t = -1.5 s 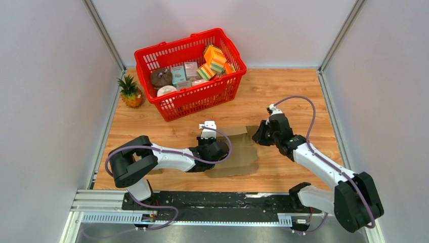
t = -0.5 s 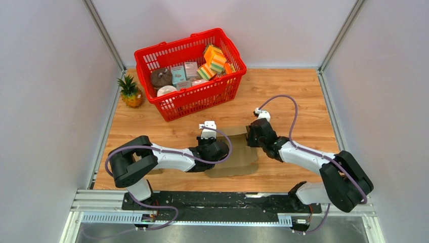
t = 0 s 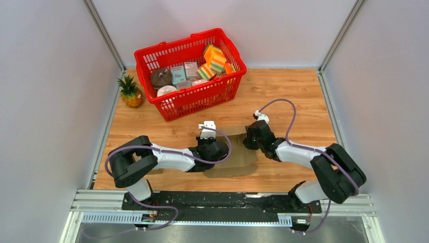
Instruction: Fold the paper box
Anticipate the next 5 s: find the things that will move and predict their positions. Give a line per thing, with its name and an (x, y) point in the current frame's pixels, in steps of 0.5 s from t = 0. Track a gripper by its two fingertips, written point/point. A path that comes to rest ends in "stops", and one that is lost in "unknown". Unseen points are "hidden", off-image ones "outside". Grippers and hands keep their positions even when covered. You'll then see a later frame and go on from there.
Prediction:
robot's right gripper: (243, 142)/(244, 142) (252, 152)/(253, 152) (257, 141)/(270, 143) (260, 139)/(260, 139) (252, 145)/(253, 145) (240, 153)/(246, 154) (277, 128)/(290, 132) (255, 135)/(267, 134) (246, 140)/(258, 136) (246, 143)/(257, 140) (240, 137)/(248, 134)

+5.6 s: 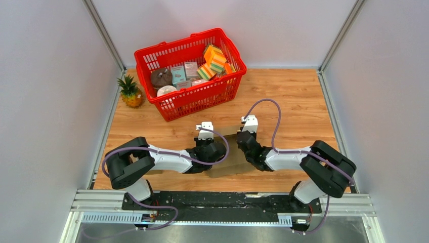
brown cardboard paper box: (229, 152) (228, 152) (227, 152) (225, 152) (224, 152) (224, 152) (223, 147) (224, 146) (224, 146) (215, 149) (207, 154)
robot's left gripper: (206, 139)/(206, 139) (205, 138)/(205, 138) (203, 139)/(203, 139) (202, 139)/(202, 139) (197, 147)/(206, 147) (222, 164)/(230, 175) (235, 170)/(237, 184) (231, 165)/(231, 165) (232, 147)/(232, 147) (211, 138)/(211, 138) (201, 135)/(201, 135)
robot's right gripper: (243, 134)/(243, 134) (242, 134)/(242, 135) (240, 133)/(244, 135) (238, 154)/(257, 154) (246, 166)/(262, 168) (247, 167)/(250, 168) (248, 165)/(248, 165) (246, 161)/(252, 164) (257, 125)/(275, 129) (232, 163)/(247, 153) (226, 167)/(241, 154)

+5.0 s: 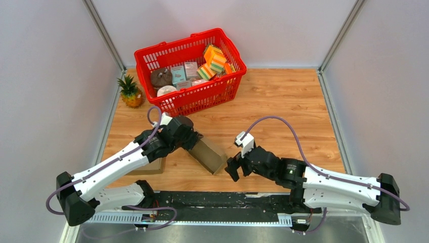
brown cardboard paper box: (207, 154) (206, 150) (209, 144) (210, 145) (210, 144) (214, 142) (217, 146) (217, 145) stops
robot's left gripper: (201, 135)/(201, 135) (196, 139)/(200, 131) (177, 136)/(188, 134) (180, 140)/(193, 140) (186, 144)/(197, 143) (195, 148)/(199, 148) (183, 144)/(195, 144) (187, 135)/(196, 137) (194, 136)/(195, 137) (201, 137)/(201, 137) (203, 137)/(203, 137)
robot's right gripper: (226, 168)/(240, 155) (226, 154)/(231, 150) (235, 144)/(235, 144) (232, 143)/(233, 142) (235, 138)/(236, 137) (234, 138)/(252, 132) (240, 143)/(258, 136) (236, 138)/(247, 133) (237, 137)/(242, 135) (238, 134)/(239, 134) (238, 135)/(238, 135)

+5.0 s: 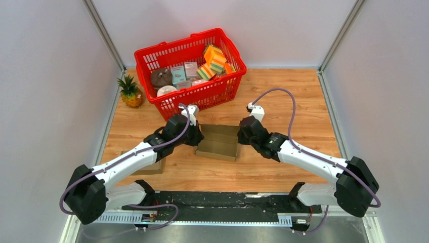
robot's left gripper: (203, 137)/(203, 137) (199, 144)/(199, 144) (187, 150)/(195, 151) (187, 142)/(196, 144) (194, 142)/(200, 143) (190, 159)/(197, 160) (193, 143)/(203, 145) (197, 151)/(202, 152) (193, 147)/(201, 148) (191, 148)/(201, 146) (201, 146)/(208, 143)
robot's right gripper: (238, 134)/(239, 134) (238, 143)/(238, 143) (234, 146)/(247, 145) (234, 157)/(248, 151) (236, 147)/(243, 145) (237, 159)/(243, 158) (236, 145)/(246, 143) (235, 149)/(240, 148) (236, 146)/(239, 145) (239, 143)/(241, 144) (241, 143)/(242, 143)

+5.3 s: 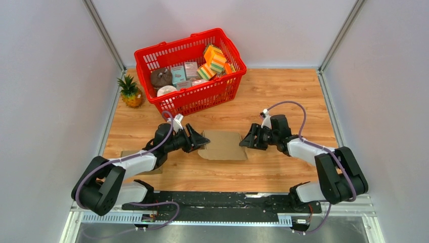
brown cardboard paper box: (223, 146) (221, 146) (221, 147) (222, 152) (225, 159) (227, 165) (227, 165) (228, 165) stops
robot's left gripper: (204, 144)/(209, 140) (201, 149)/(205, 142) (202, 153)/(203, 145) (199, 155)/(201, 145) (172, 143)/(181, 138) (190, 152)/(198, 153) (196, 148)/(204, 152) (202, 143)/(208, 148) (205, 145)/(210, 150) (202, 142)/(209, 148) (206, 140)/(212, 147)
robot's right gripper: (240, 143)/(247, 145) (214, 164)/(226, 147) (212, 164)/(221, 145) (218, 156)/(224, 145) (221, 164)/(225, 154) (219, 172)/(224, 156) (224, 173)/(232, 154) (225, 171)/(232, 156) stops

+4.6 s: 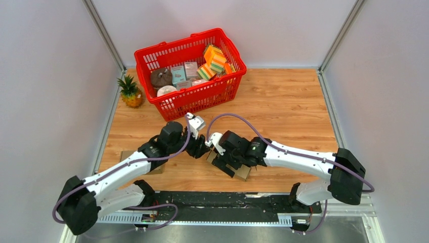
robot's left gripper: (204, 142)/(210, 149) (206, 139)/(212, 146) (211, 139)/(215, 145) (215, 144)/(215, 144) (211, 146)/(211, 146) (210, 147)/(210, 147) (206, 146)/(206, 146) (205, 147)/(205, 147) stops
robot's right gripper: (226, 170)/(234, 154) (226, 170)/(234, 155) (227, 171)/(235, 156) (225, 169)/(233, 156) (222, 165)/(232, 152) (221, 163)/(231, 150) (218, 163)/(228, 150) (216, 163)/(227, 150) (226, 163)/(243, 152) (241, 164)/(254, 159) (249, 161)/(251, 160)

